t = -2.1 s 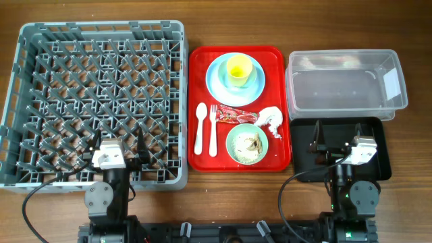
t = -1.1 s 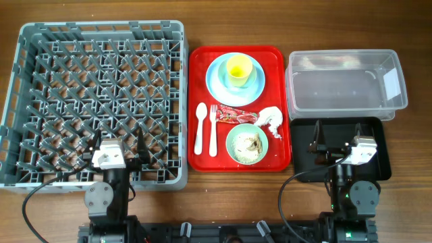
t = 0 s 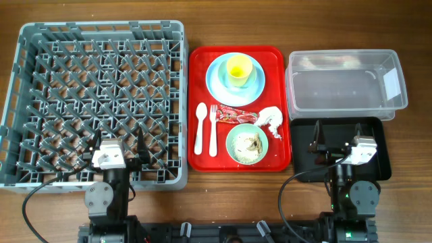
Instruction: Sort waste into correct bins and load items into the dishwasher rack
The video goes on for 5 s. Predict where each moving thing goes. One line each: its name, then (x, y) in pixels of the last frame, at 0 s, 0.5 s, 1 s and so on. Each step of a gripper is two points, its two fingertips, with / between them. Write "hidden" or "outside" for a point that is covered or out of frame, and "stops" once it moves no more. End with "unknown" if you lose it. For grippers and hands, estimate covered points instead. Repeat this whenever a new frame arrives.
white plastic fork: (213, 130) (213, 130) (213, 130) (213, 130) (213, 130) (213, 130) (213, 130) (213, 130) (213, 130) (209, 119) (190, 105)
robot's left gripper: (100, 131)/(137, 128) (99, 130)/(137, 128) (114, 121)/(151, 127) (127, 95)/(159, 90) (184, 100)/(184, 100) (210, 116)/(214, 116) (210, 127)/(213, 127) (212, 132)/(218, 132) (212, 134)/(217, 134) (207, 126)/(208, 126) (184, 105)/(185, 105)

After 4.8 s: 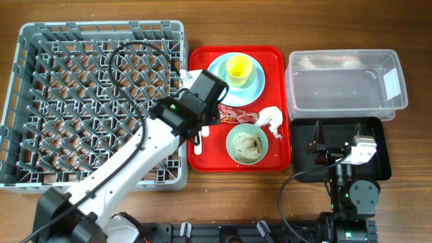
white plastic fork: (204, 109) (169, 101) (169, 103) (172, 102) (175, 101) stops
robot's left gripper: (203, 109)/(204, 108) (165, 101)/(166, 101) (165, 105)/(166, 105) (167, 110)/(169, 110) (163, 110)/(171, 109) (195, 113)/(196, 113) (207, 127)/(208, 127) (203, 128)/(204, 128) (203, 122)/(203, 122) (198, 122)/(200, 122) (197, 125)/(199, 125)

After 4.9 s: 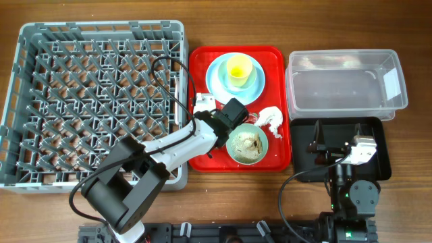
robot's left gripper: (196, 125)/(198, 125) (197, 123)/(199, 123) (200, 128)/(204, 127) (206, 128)/(208, 128) (210, 125)/(210, 125) (184, 94)/(187, 94) (196, 99)/(203, 99) (215, 108)/(218, 108) (212, 113)/(213, 112) (212, 129)/(214, 129) (207, 115)/(212, 114)

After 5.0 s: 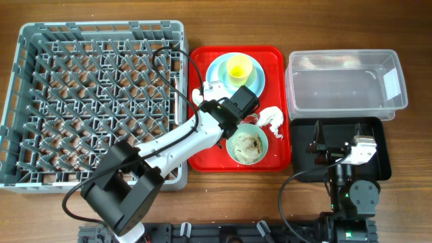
white plastic spoon: (207, 114) hidden hidden hidden hidden (166, 98) (169, 113) (169, 118) stops
robot's left gripper: (207, 115)/(212, 114) (201, 116)/(205, 115) (198, 115)/(202, 114) (203, 122)/(203, 122) (180, 101)/(180, 101) (166, 99)/(166, 99) (165, 106)/(171, 106) (156, 99)/(168, 96) (86, 119)/(119, 95) (84, 121)/(116, 97) (84, 121)/(116, 97)
robot's right gripper: (319, 122)/(355, 125) (319, 122)/(355, 125) (319, 122)/(355, 125) (319, 122)/(355, 125) (319, 122)/(355, 125) (319, 122)/(355, 125) (319, 122)/(355, 125) (319, 122)/(355, 125) (318, 122)/(355, 125) (312, 120)/(348, 123) (290, 136)/(292, 137)

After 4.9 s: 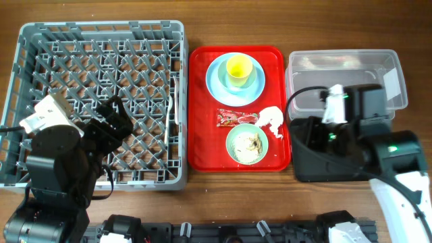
crumpled white napkin: (271, 119) hidden hidden (268, 121) hidden hidden hidden hidden hidden hidden (265, 136)
green bowl with food scraps: (247, 144) (247, 144) (238, 146) (223, 149) (218, 149) stops
robot's right gripper: (297, 132)/(300, 133) (262, 128)/(263, 128) (265, 136)/(265, 136) (240, 144)/(240, 144) (235, 114)/(243, 116) (236, 122)/(242, 127) (239, 125)/(239, 125) (251, 113)/(273, 117) (256, 122)/(277, 121) (254, 132)/(265, 129) (244, 131)/(267, 125)

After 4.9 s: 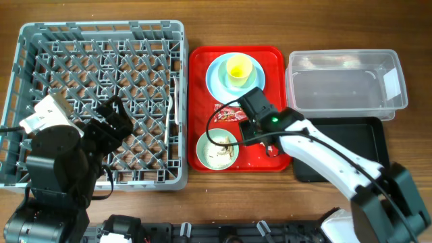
crumpled white napkin: (265, 136) hidden hidden (263, 137) hidden hidden (355, 165) stops
robot's right gripper: (246, 131)/(264, 126) (248, 133)/(269, 132) (254, 136)/(266, 136) (251, 123)/(273, 123) (259, 130)/(259, 130) (339, 137)/(339, 138) (369, 152)/(376, 167) (338, 103)/(354, 116) (238, 106)/(240, 105) (242, 119)/(243, 119) (237, 107)/(240, 107)

